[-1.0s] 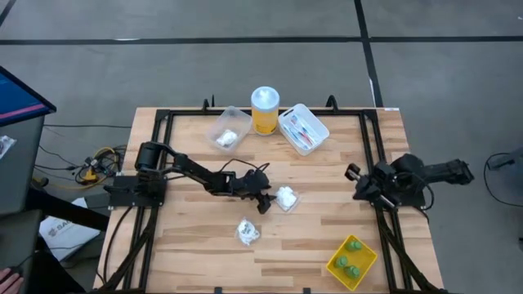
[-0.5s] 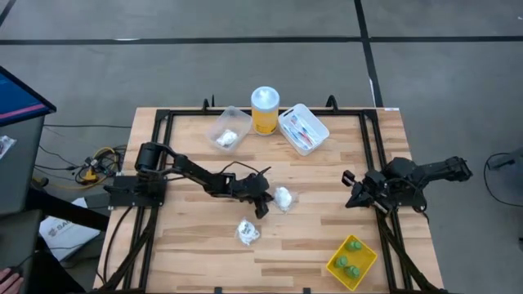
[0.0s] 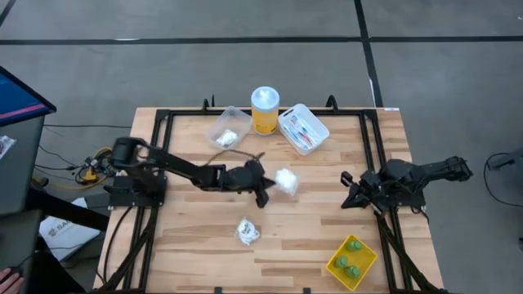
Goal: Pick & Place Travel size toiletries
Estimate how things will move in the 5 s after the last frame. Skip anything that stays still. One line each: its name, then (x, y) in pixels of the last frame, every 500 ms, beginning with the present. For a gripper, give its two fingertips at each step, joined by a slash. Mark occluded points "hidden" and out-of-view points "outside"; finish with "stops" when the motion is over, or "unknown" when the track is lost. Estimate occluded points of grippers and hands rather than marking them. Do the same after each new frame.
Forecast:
white toiletry in clear wrapper: (286, 181) (259, 139) (230, 125) (224, 130) (222, 131) (222, 131) (222, 131) (222, 131) (222, 131) hidden hidden
white printed toiletry packet: (248, 232) (248, 232) (248, 232) (248, 232) (248, 232) (248, 232) (248, 232) (248, 232) (247, 217) (241, 137) (240, 121)
robot's left gripper: (276, 182)/(276, 182) (243, 130)/(243, 130) (225, 124)/(226, 124) (233, 133)/(241, 140) (238, 191)/(241, 202) (239, 230)/(239, 242) (239, 230)/(239, 242) (238, 231)/(238, 241) (240, 227)/(240, 227) (241, 144)/(241, 144) (231, 120)/(231, 120)

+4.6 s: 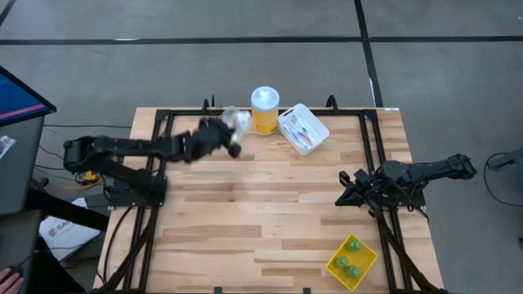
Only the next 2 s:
robot's left gripper: (236, 130)/(236, 130) (233, 121)/(233, 121) (222, 109)/(233, 116) (207, 108)/(210, 110) (194, 137)/(194, 137)

